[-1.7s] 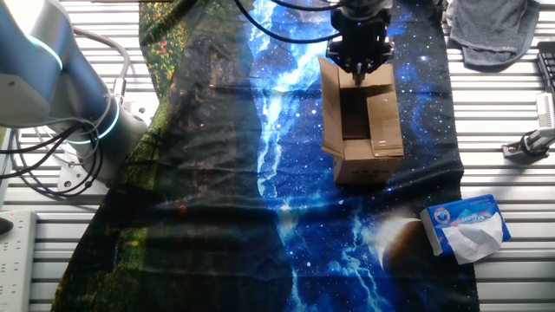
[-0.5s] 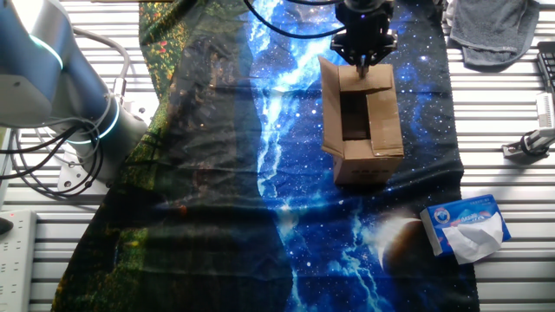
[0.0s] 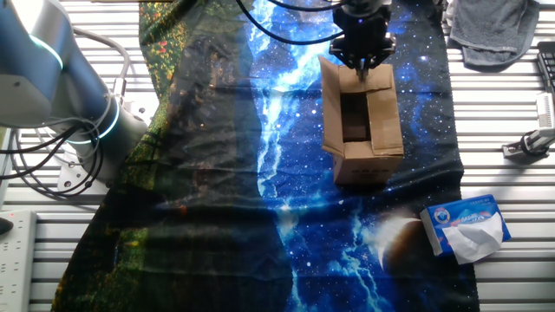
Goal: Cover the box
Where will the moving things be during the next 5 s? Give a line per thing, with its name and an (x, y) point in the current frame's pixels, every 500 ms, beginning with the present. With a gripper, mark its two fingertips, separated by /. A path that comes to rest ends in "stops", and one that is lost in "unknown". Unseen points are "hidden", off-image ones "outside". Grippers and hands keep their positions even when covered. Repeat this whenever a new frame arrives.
gripper: (361, 76)/(361, 76) (358, 77)/(358, 77) (359, 80)/(359, 80) (359, 82)/(359, 82) (358, 83)/(358, 83) (358, 84)/(358, 84) (359, 82)/(359, 82) (355, 81)/(355, 81) (346, 77)/(346, 77) (330, 75)/(330, 75) (317, 79)/(317, 79)

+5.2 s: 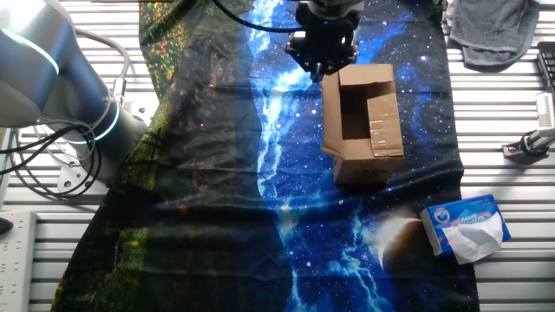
gripper: (315, 79)/(315, 79) (315, 82)/(315, 82) (319, 84)/(319, 84) (328, 80)/(328, 80) (335, 77)/(335, 77) (342, 75)/(342, 75) (346, 76)/(346, 76) (350, 78)/(350, 78) (353, 84)/(353, 84) (357, 91)/(357, 91) (358, 96)/(358, 96)

